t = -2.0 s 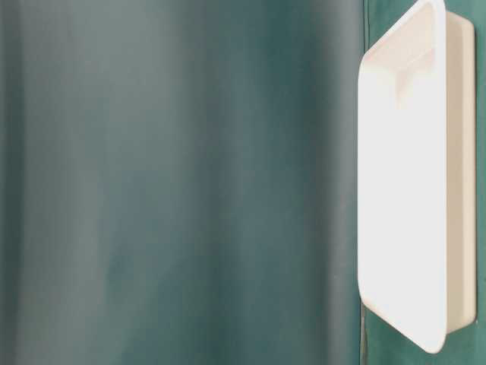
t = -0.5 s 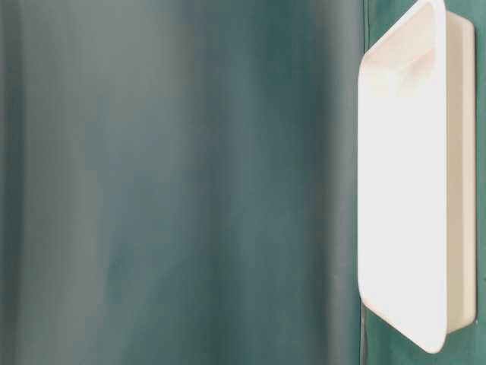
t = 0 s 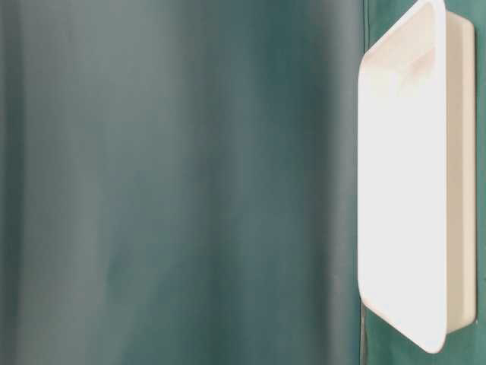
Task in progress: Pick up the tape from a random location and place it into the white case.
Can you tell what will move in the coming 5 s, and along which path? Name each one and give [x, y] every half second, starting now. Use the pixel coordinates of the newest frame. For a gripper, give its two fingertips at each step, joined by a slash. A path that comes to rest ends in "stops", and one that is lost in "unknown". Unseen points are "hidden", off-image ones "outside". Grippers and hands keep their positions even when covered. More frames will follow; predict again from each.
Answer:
left gripper: outside outside outside [137, 147]/[153, 157] [227, 147]/[235, 154] [285, 145]/[287, 150] [296, 139]/[296, 145] [288, 114]/[297, 146] [277, 85]/[296, 148] [284, 90]/[300, 152] [291, 94]/[304, 156]

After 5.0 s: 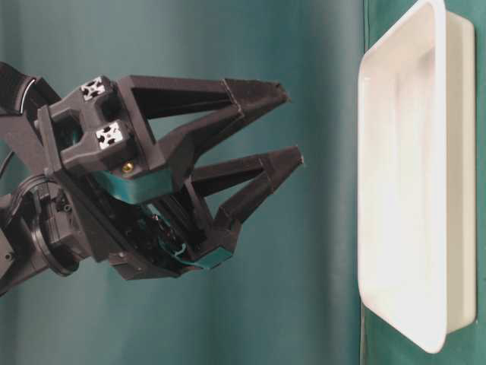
black tape roll: hidden hidden hidden hidden hidden hidden hidden hidden [423, 157] [285, 170] [178, 173]
left gripper: [288, 94]/[301, 156] [342, 97]/[345, 159] [438, 108]/[421, 172] [480, 110]/[478, 176] [484, 104]/[484, 170] [484, 130]/[484, 149] [484, 133]/[484, 150] [484, 132]/[484, 149] [438, 128]/[430, 143] [292, 135]/[286, 147] [173, 145]/[175, 157]

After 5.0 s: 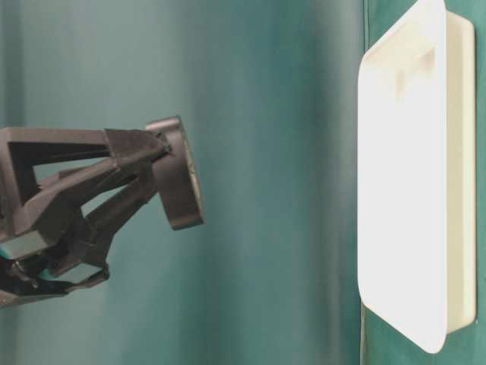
black tape roll: [175, 173] [176, 173] [177, 173] [178, 173] [188, 179] [196, 190] [198, 201] [200, 200] [205, 202] [227, 206] [323, 218]
left gripper: [170, 145]/[172, 157] [171, 146]/[173, 158] [173, 146]/[174, 158] [174, 147]/[175, 158] [184, 152]/[184, 163] [194, 165]/[193, 175] [196, 177]/[195, 186] [198, 177]/[197, 186] [204, 179]/[202, 188] [228, 182]/[225, 192] [330, 195]/[326, 205]

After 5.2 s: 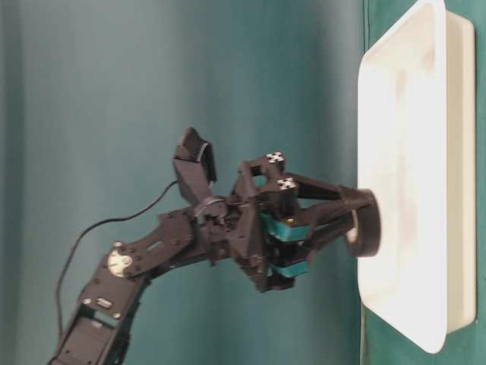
black tape roll: [362, 223] [401, 211] [400, 197] [418, 194] stops
left gripper: [372, 200]/[368, 211] [412, 187]/[405, 198] [410, 174]/[405, 185] [420, 164]/[412, 203] [416, 160]/[406, 203] [341, 154]/[339, 199] [308, 154]/[309, 198] [316, 147]/[315, 189] [241, 215]/[253, 237] [165, 282]/[191, 286] [173, 363]/[184, 360]

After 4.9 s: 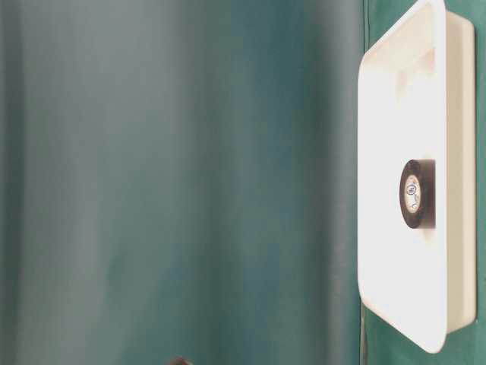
right gripper: outside outside outside outside outside [213, 83]/[229, 80] [226, 255]/[254, 243] outside outside outside outside

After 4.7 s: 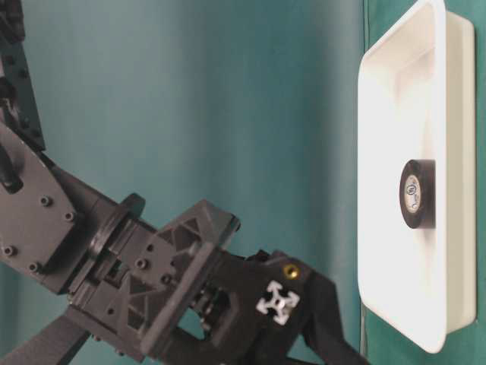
teal tape roll: hidden hidden hidden hidden hidden hidden hidden hidden hidden [384, 354] [336, 343]
right gripper: outside outside outside outside outside outside outside outside outside [387, 363]/[380, 356] [340, 354]/[334, 342]

